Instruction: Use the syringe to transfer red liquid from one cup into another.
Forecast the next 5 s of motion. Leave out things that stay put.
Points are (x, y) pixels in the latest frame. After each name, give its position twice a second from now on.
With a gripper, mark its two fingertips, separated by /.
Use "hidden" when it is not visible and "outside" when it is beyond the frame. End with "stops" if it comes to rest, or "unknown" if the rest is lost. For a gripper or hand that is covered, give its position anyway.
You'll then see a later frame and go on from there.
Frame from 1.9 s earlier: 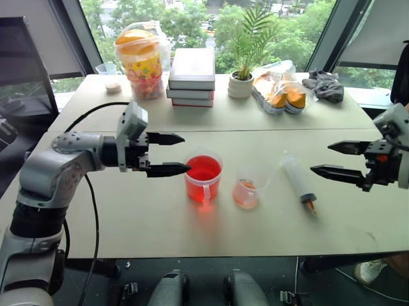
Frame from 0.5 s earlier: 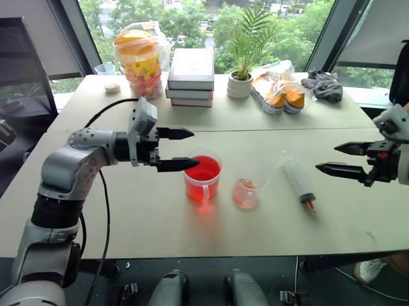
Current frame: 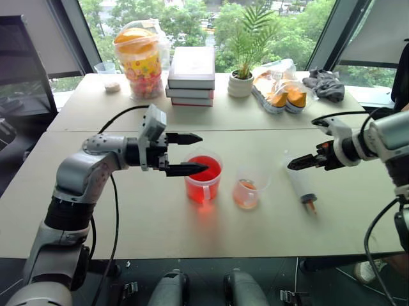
large clear syringe with orange tip: (298, 180) (298, 180) (308, 177) (275, 78) (224, 120) (210, 143) (210, 148) (209, 148) (209, 143) stops
left gripper: (203, 139)/(209, 167) (201, 141)/(209, 169) (200, 138)/(208, 166) (185, 121)/(193, 148) (181, 109)/(187, 135) (199, 109)/(200, 138) (213, 115)/(214, 131) (218, 117)/(218, 121) (218, 110)/(218, 114) (218, 105)/(219, 110) (218, 102)/(219, 107)
right gripper: (287, 167)/(291, 163) (282, 175)/(284, 170) (287, 170)/(289, 165) (258, 71)/(275, 59) (208, 119)/(225, 107) (196, 145)/(210, 131) (195, 149)/(209, 136) (194, 149)/(209, 135) (194, 143)/(210, 131) stops

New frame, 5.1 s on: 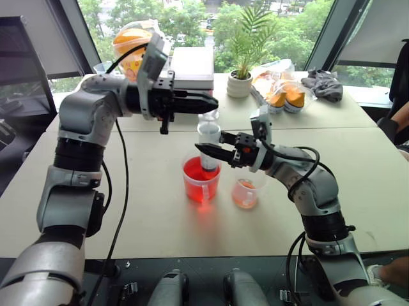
large clear syringe with orange tip: (209, 140) (203, 138) (218, 117) (245, 116) (264, 135) (261, 139) (259, 143) (259, 146) (265, 146) (284, 140) (319, 131)
left gripper: (218, 101)/(219, 106) (208, 89)/(211, 119) (189, 93)/(192, 121) (224, 86)/(228, 114) (266, 76)/(270, 105) (269, 89)/(272, 109) (272, 102)/(273, 113) (276, 112)/(277, 117) (265, 101)/(267, 114) (232, 94)/(237, 119) (196, 121)/(202, 145)
right gripper: (194, 145)/(210, 133) (188, 145)/(203, 131) (201, 123)/(218, 111) (227, 120)/(245, 109) (247, 136)/(265, 126) (245, 139)/(263, 128) (243, 141)/(261, 131) (243, 143)/(261, 133) (249, 143)/(267, 133) (269, 136)/(285, 127) (304, 121)/(313, 117)

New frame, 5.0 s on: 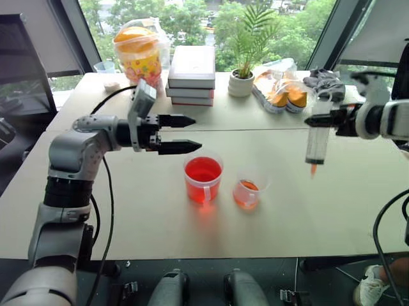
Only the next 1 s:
large clear syringe with orange tip: (319, 131) (305, 176) (304, 177)
left gripper: (196, 121)/(202, 145) (194, 127)/(200, 152) (190, 134)/(197, 159)
right gripper: (304, 121)/(313, 117) (288, 167)/(292, 162) (297, 150)/(305, 145)

